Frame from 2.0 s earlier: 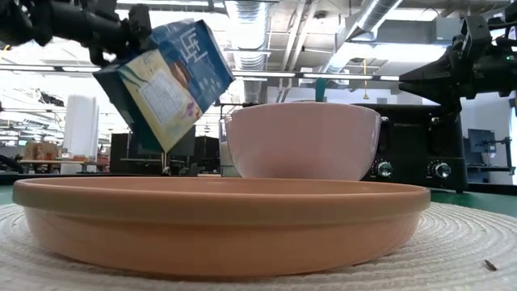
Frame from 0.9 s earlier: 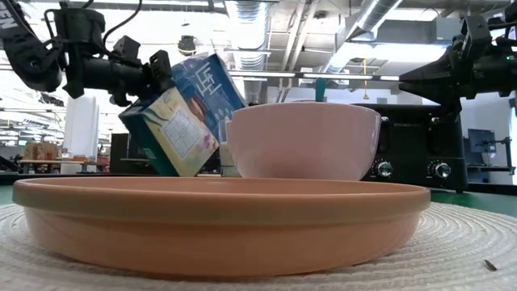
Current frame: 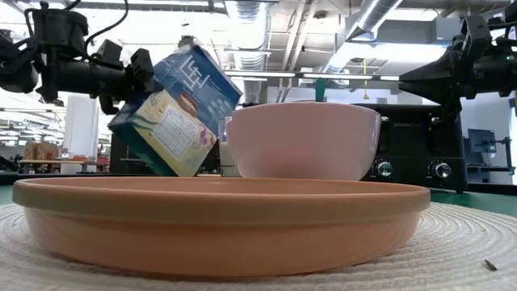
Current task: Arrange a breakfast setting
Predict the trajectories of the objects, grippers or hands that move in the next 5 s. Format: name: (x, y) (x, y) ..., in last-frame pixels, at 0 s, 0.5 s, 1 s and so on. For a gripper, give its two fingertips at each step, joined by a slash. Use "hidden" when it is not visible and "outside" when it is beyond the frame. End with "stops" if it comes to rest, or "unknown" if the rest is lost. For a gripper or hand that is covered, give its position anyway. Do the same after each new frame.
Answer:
robot's left gripper: (163, 97)/(164, 96) (159, 114)/(164, 109) (159, 123)/(167, 114) (148, 129)/(159, 115) (143, 117)/(149, 97) (143, 103)/(144, 79) (136, 103)/(134, 75) (135, 19)/outside outside outside outside

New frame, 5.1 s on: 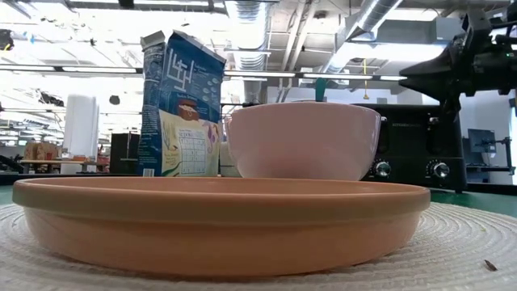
robot's right gripper: (398, 72)/(397, 80) (399, 69)/(397, 78) (415, 11)/(411, 25) outside outside (352, 37)/(364, 44) (342, 84)/(355, 89) (349, 111)/(364, 113) (355, 126)/(367, 126) (363, 120)/(374, 120) (353, 117)/(369, 118)

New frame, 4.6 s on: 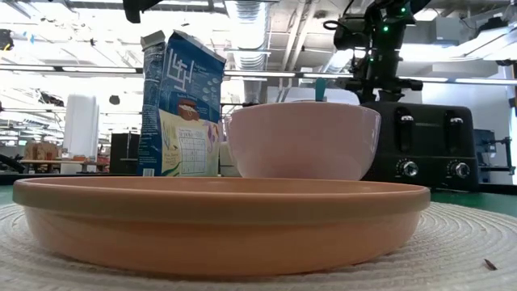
robot's left gripper: outside outside outside outside outside outside (177, 1)/outside (177, 2)/outside (177, 4)/outside (177, 3)/outside outside
robot's right gripper: (363, 120)/(375, 120) (356, 119)/(372, 119) (364, 119)/(378, 119) (367, 120)/(380, 119) (367, 120)/(377, 120) (369, 120)/(374, 120) (372, 93)/(377, 93) (374, 41)/(379, 42) outside outside outside

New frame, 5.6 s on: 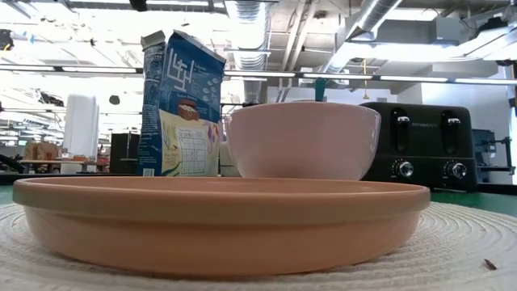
toasted bagel half: hidden hidden (266, 101) (271, 116) (203, 190) stops
robot's left gripper: outside outside outside outside outside outside (128, 8)/outside (134, 52)/(129, 30) (138, 88)/(138, 72) (131, 111)/(138, 98) (130, 113)/(136, 102)
robot's right gripper: outside outside (267, 56)/(292, 74) (249, 72)/(277, 90) (241, 73)/(294, 105) outside outside outside outside outside outside

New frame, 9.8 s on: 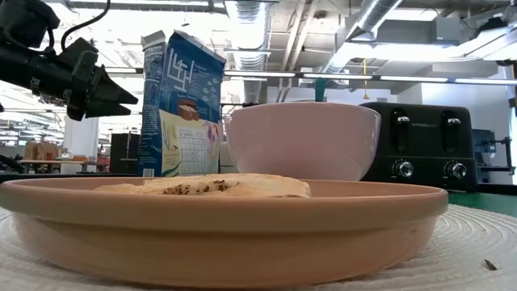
red apple: hidden hidden hidden (314, 26) (322, 56) (333, 93) (332, 116) (331, 139) (322, 150) (313, 155) (313, 157)
robot's right gripper: outside outside outside outside/(302, 30) (297, 10)/(316, 90) (313, 44)/(331, 112) (304, 74)/(323, 135) (302, 77)/(323, 141) (301, 71)/(324, 144) outside/(324, 23) outside/(316, 3)

